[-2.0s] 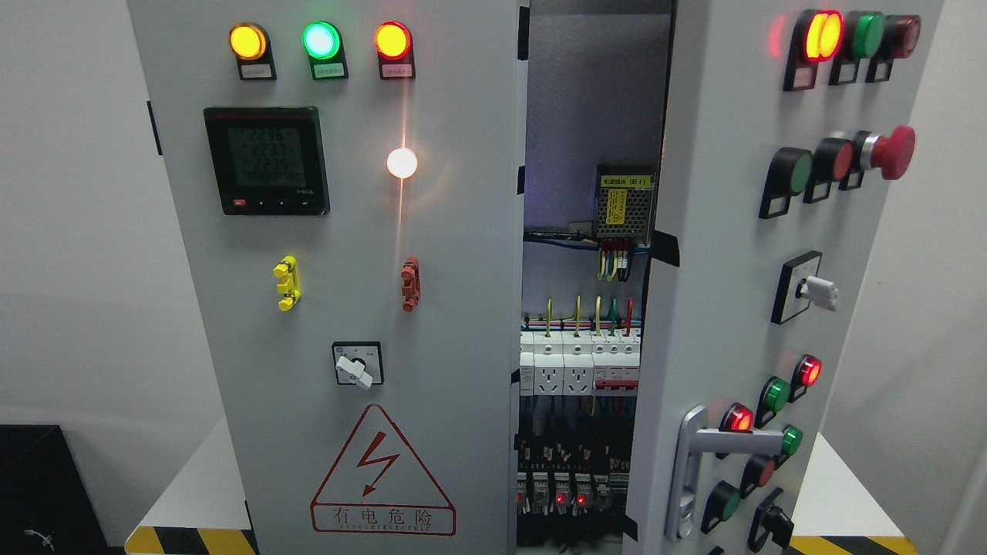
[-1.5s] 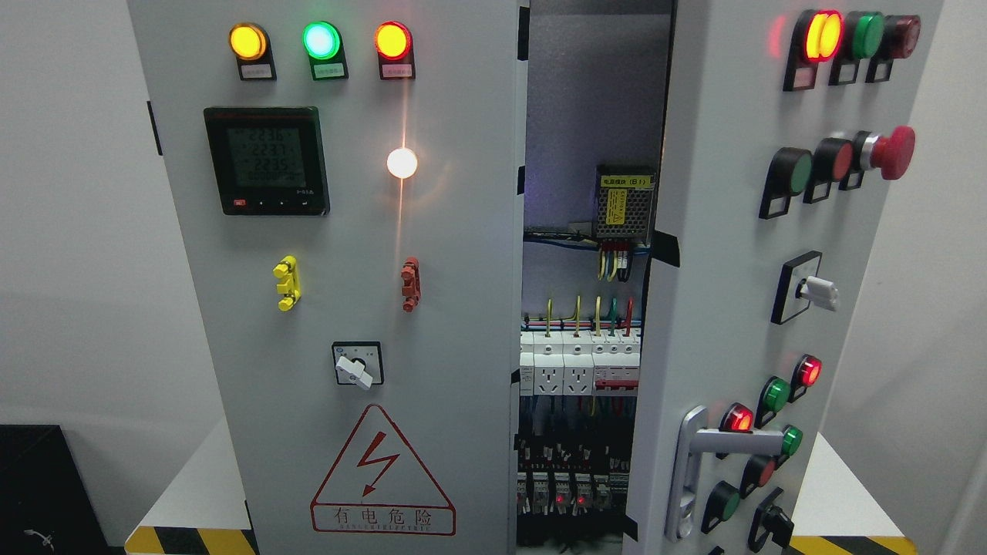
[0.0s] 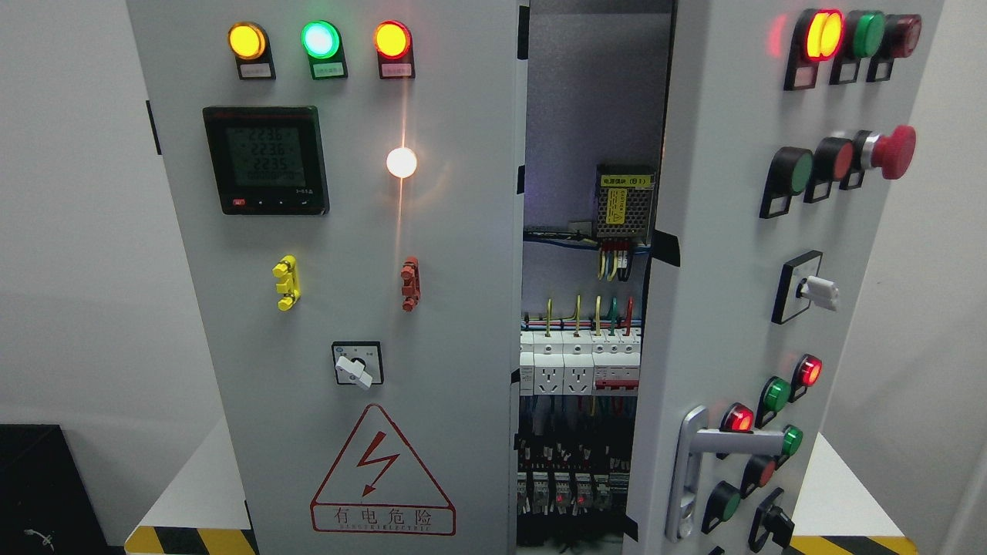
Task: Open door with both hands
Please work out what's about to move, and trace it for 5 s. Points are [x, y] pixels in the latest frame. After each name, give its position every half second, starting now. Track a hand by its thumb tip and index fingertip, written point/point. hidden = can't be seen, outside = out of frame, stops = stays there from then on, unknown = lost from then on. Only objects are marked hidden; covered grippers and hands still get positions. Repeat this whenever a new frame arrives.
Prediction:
grey cabinet door with handle and buttons: [767, 270] [767, 270] [767, 270] [767, 270] [767, 270] [767, 270] [767, 270] [767, 270] [769, 270] [789, 270] [824, 271]
left robot hand: outside outside outside [413, 532]/[524, 493] [413, 438]/[547, 404] [413, 265]/[566, 265] [467, 197]/[612, 232] [521, 186]/[652, 238] [560, 190]/[684, 249] [597, 194]/[720, 262] [650, 202]/[785, 276]

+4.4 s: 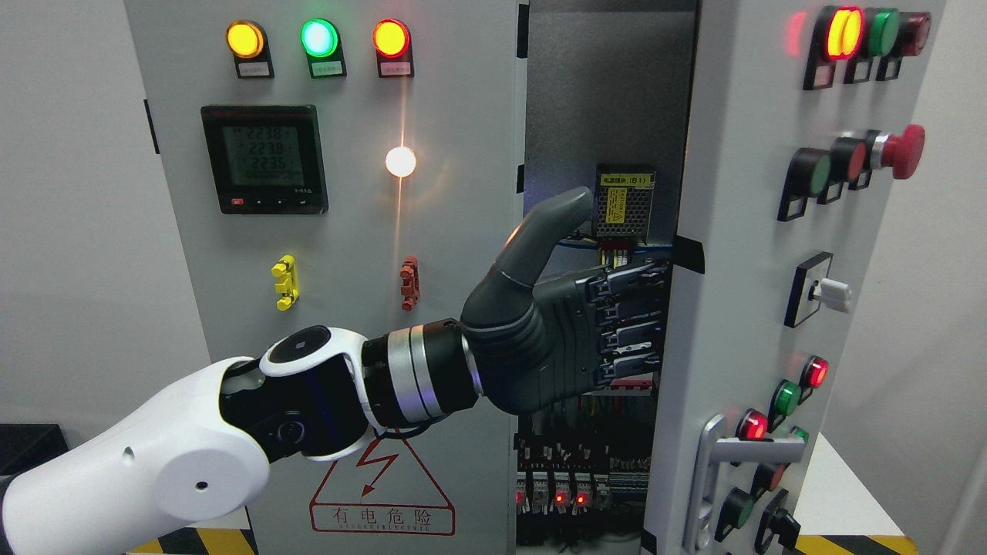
grey cabinet door with handle and buttons: [782, 270] [818, 271] [868, 276] [904, 290] [917, 311] [922, 325] stops
left robot hand: [588, 193]/[708, 259] [640, 200]/[773, 273] [712, 215]/[852, 297] [792, 230]/[949, 323] [923, 257]/[984, 355] [980, 272]/[985, 381] [985, 283]/[985, 391] [985, 285]/[985, 393] [985, 280]/[985, 389] [930, 282]/[961, 379] [782, 302]/[894, 379]

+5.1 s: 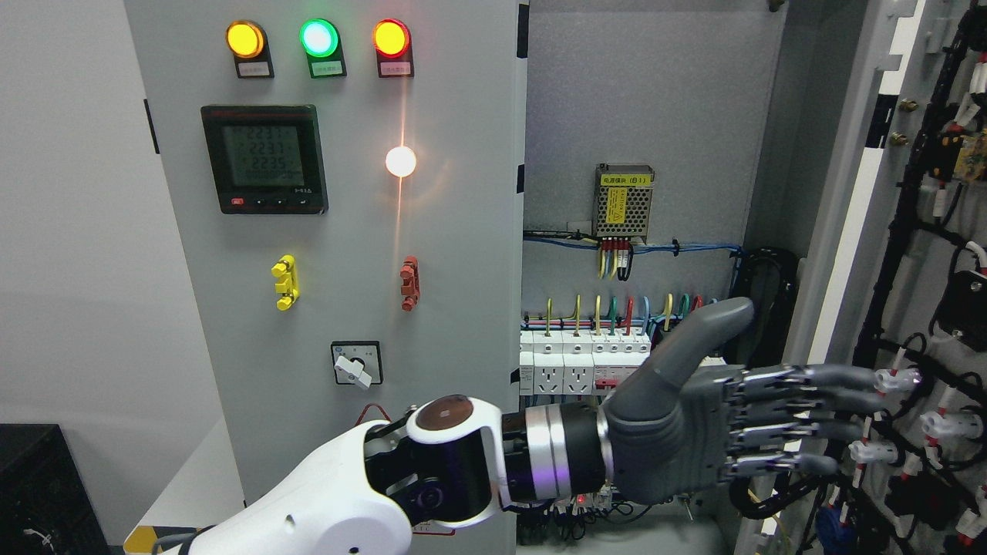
left robot hand: [750, 307]/[879, 379] [588, 411]/[687, 464] outside outside outside outside outside outside outside outside outside

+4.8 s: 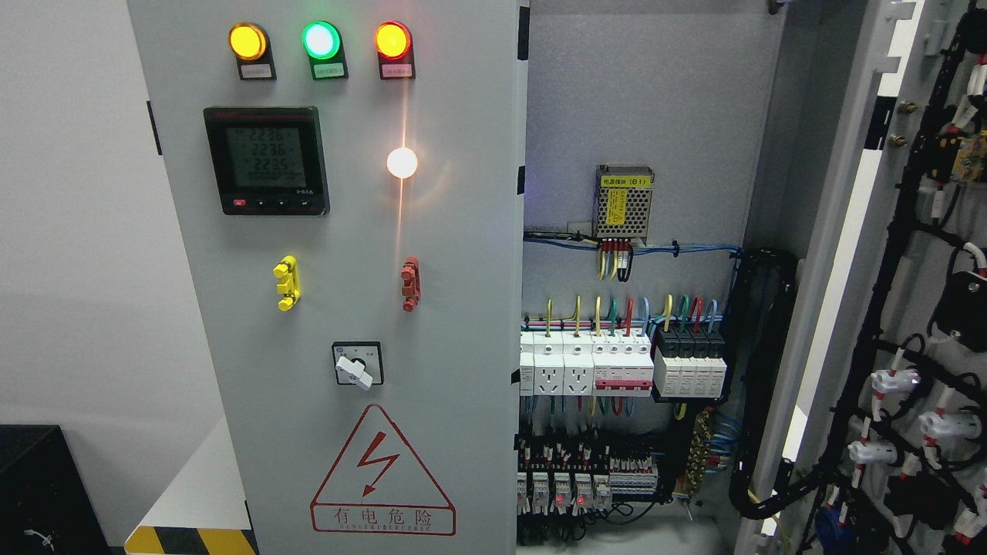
right robot hand: outside outside outside outside outside outside outside outside [649, 503]/[581, 419] [634, 447]/[568, 371] [611, 388]/[552, 331]

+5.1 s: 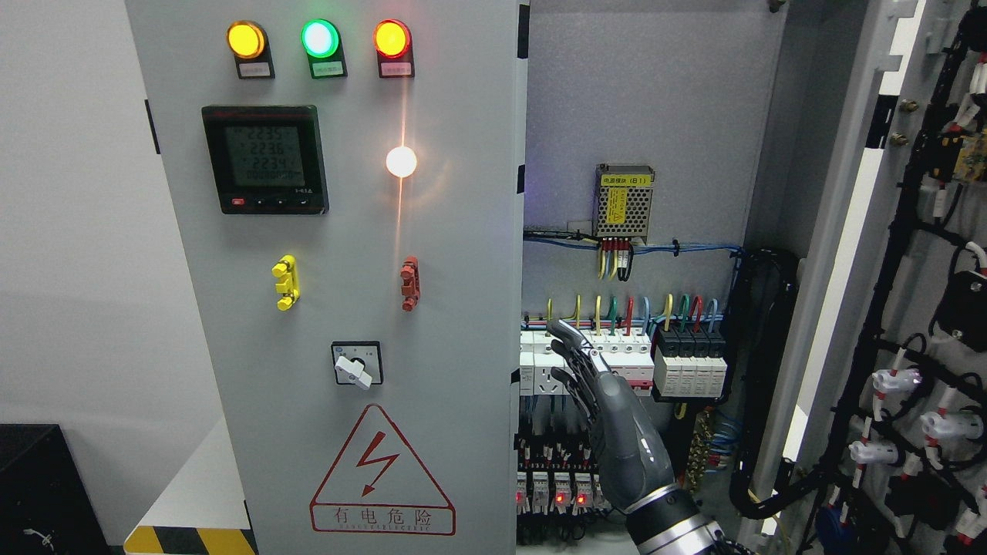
right robot hand: [606, 376]/[549, 324] [605, 327]/[558, 291] [600, 315]/[552, 284] [596, 303]/[545, 277] [595, 291]/[538, 273] [592, 289]/[527, 275] [589, 287]/[517, 276] [589, 282]/[511, 273] [587, 277]/[504, 270] stops

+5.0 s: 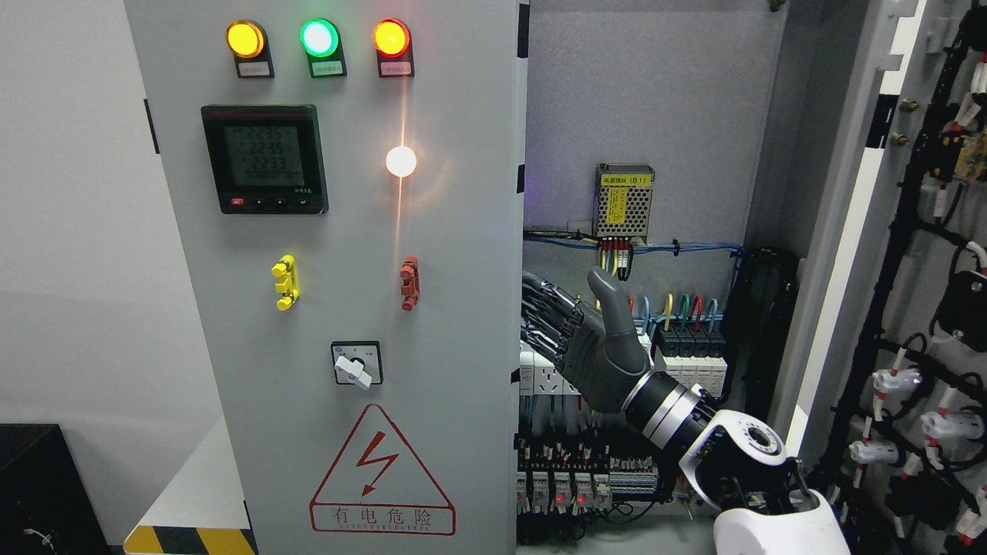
grey cabinet door with meter and warning sign: [352, 262] [352, 262] [352, 262] [352, 262] [352, 262] [351, 262] [349, 262] [339, 262] [324, 262] stops
right robot hand: [592, 273]/[501, 270] [598, 271]/[506, 271] [600, 270]/[509, 271] [600, 273]/[506, 274] [597, 271]/[501, 274] [596, 270]/[499, 274] [595, 268]/[497, 274] [596, 269]/[498, 275] [597, 276]/[497, 282] [595, 302]/[486, 303] [584, 321]/[466, 321]

